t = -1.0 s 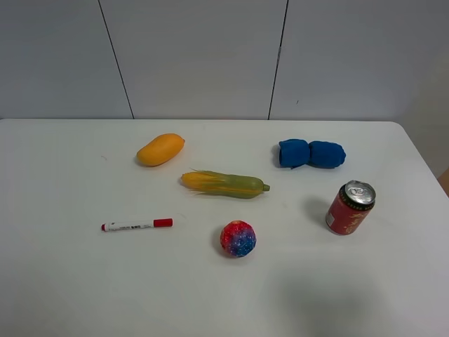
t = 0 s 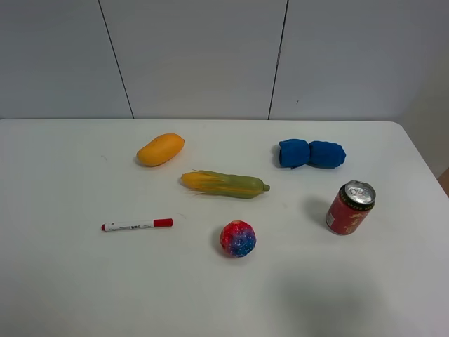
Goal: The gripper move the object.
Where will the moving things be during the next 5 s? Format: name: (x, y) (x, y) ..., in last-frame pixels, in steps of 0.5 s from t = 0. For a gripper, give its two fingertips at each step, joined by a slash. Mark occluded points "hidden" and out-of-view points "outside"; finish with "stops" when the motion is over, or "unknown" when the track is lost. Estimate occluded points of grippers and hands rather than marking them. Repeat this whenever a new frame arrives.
black robot gripper: outside outside (24, 150)/(27, 145) (98, 144)/(101, 138) (164, 165)/(166, 155) (208, 179)/(209, 163) (223, 203)/(224, 178) (220, 206)/(222, 177) (224, 206)/(224, 176) (223, 201)/(223, 174) (222, 195)/(222, 172)

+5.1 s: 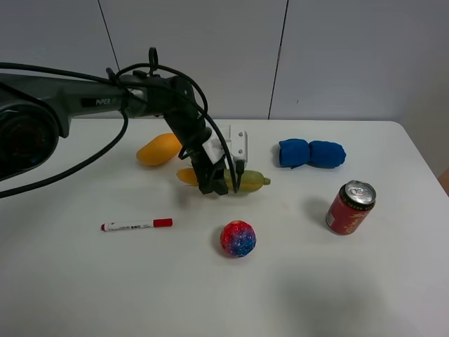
yellow-green corn cob: (223, 179) (120, 129) (88, 176) (61, 218) (66, 228) (71, 225) stops
black robot gripper: (222, 194)/(222, 172) (138, 134)/(114, 125) (107, 177)/(83, 170) (80, 216)/(55, 211) (85, 225)/(58, 221) (96, 216)/(60, 216) (90, 188)/(59, 192) (60, 126)/(44, 141) (30, 105)/(12, 128) outside outside

